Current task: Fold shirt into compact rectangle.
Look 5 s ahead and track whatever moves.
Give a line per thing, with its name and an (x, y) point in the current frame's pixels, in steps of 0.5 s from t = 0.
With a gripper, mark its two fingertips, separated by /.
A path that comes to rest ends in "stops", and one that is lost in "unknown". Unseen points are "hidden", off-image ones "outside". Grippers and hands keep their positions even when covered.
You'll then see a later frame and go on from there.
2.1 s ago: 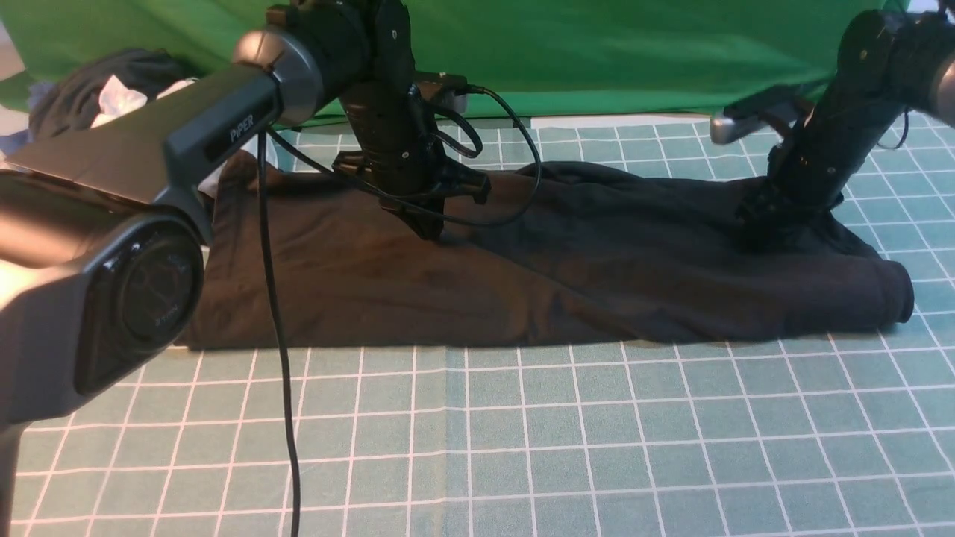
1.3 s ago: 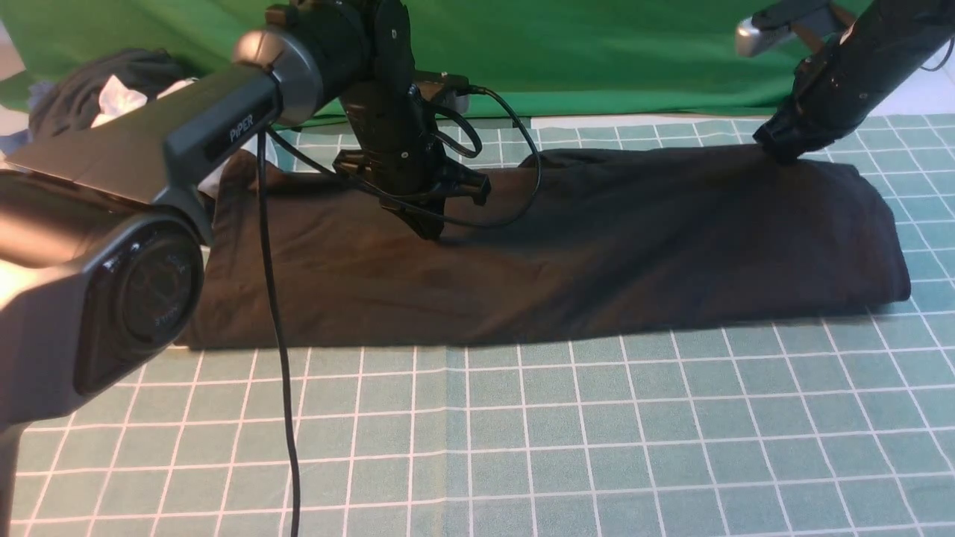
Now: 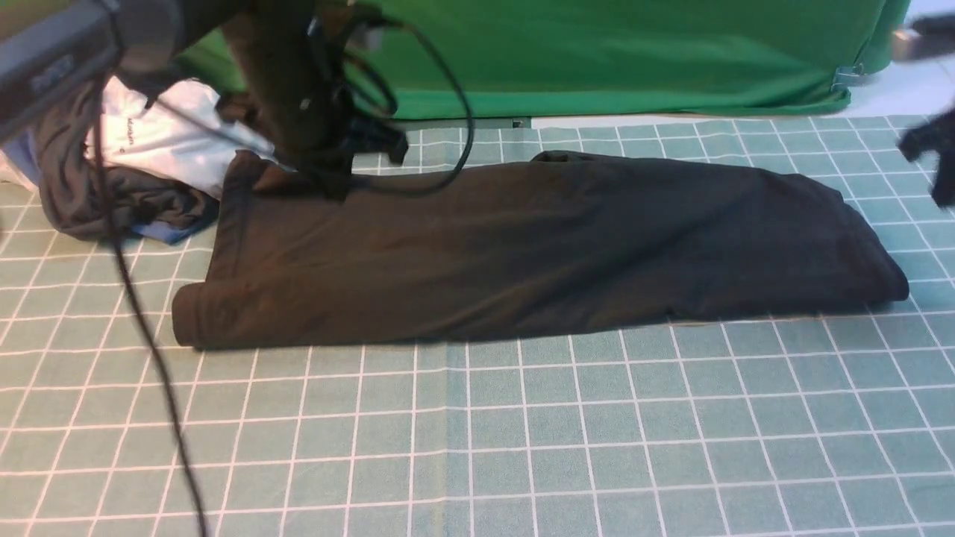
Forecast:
dark brown shirt: (531, 251) (531, 251) (532, 252) (533, 252) (533, 252) (533, 251) (533, 245) (533, 245) (533, 245) (533, 245) (616, 248)
robot's left gripper: (341, 195)/(342, 195) (294, 304)/(295, 304) (292, 313)/(293, 313) (291, 310)/(292, 310) (311, 264)/(312, 264) (310, 293)/(311, 293) (304, 248)/(306, 248) (239, 270)/(241, 270) (211, 334)/(213, 334) stops
robot's right gripper: (941, 201)/(941, 201) (895, 256)/(941, 259) (898, 287)/(900, 287) (943, 247)/(944, 247) (701, 157)/(702, 157) (566, 186)/(567, 186) (664, 141)/(664, 141) (859, 128)/(887, 124) (813, 248)/(878, 236) (836, 259)/(870, 255) (946, 205)/(952, 204)

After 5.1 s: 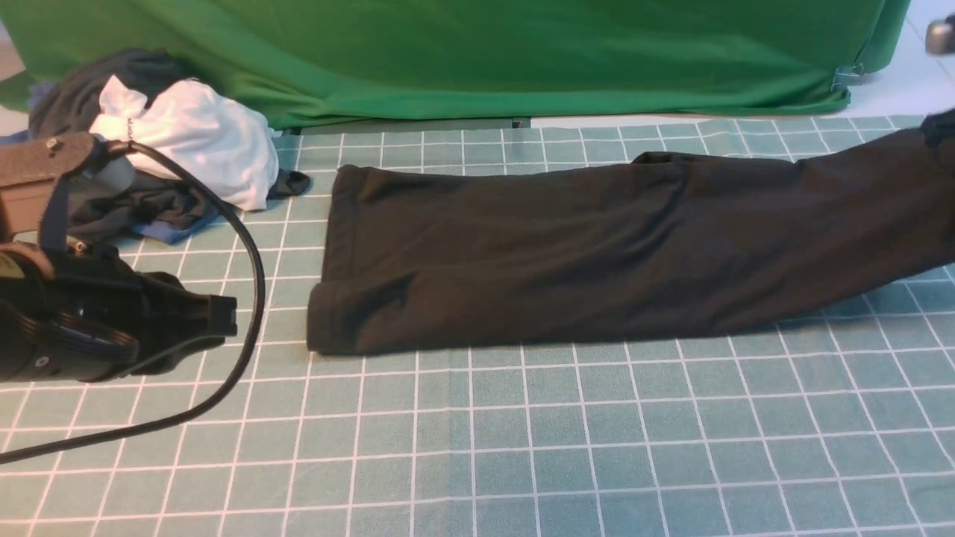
dark brown shirt: (633, 249) (578, 246) (511, 252) (489, 257) (486, 258) stops
robot's left gripper: (212, 326)/(214, 326) (212, 311)/(213, 311) (212, 312)/(213, 312) (212, 323)/(214, 323) (248, 283)/(250, 283) (367, 289)/(369, 289) (309, 304)/(310, 304) (308, 302)/(321, 301) (302, 338)/(374, 325) (345, 345)/(351, 343) (334, 329)/(339, 328)
robot's right gripper: outside (707, 107)/(712, 106) (411, 193)/(417, 192) (319, 228)/(369, 229) (558, 94)/(561, 93) (713, 172)/(714, 172) (708, 199)/(711, 198) (647, 263)/(697, 250) (630, 263)/(678, 250) (623, 266)/(673, 252) (605, 324)/(648, 315)

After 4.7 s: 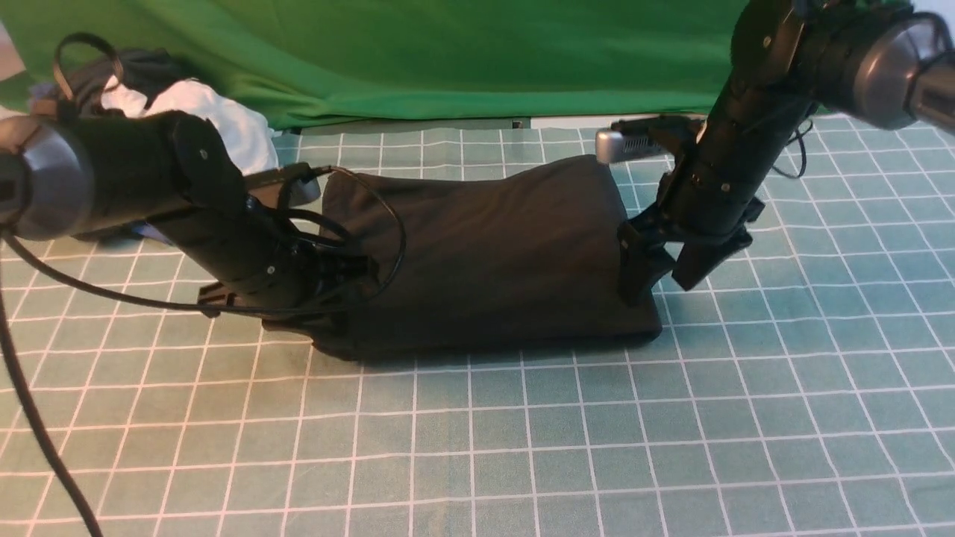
dark brown shirt: (483, 264) (484, 273) (488, 342) (477, 406) stops
robot's left gripper: (336, 332)/(340, 332) (334, 334)/(339, 333) (301, 423)/(307, 422) (264, 485)/(308, 477) (192, 445)/(225, 445) outside outside outside outside (34, 450)/(37, 450) (36, 450)/(39, 451)
robot's right gripper: (623, 295)/(672, 282) (620, 319)/(633, 315) (670, 384)/(674, 382) (659, 460)/(696, 436) (849, 291)/(853, 289) outside outside outside outside outside outside

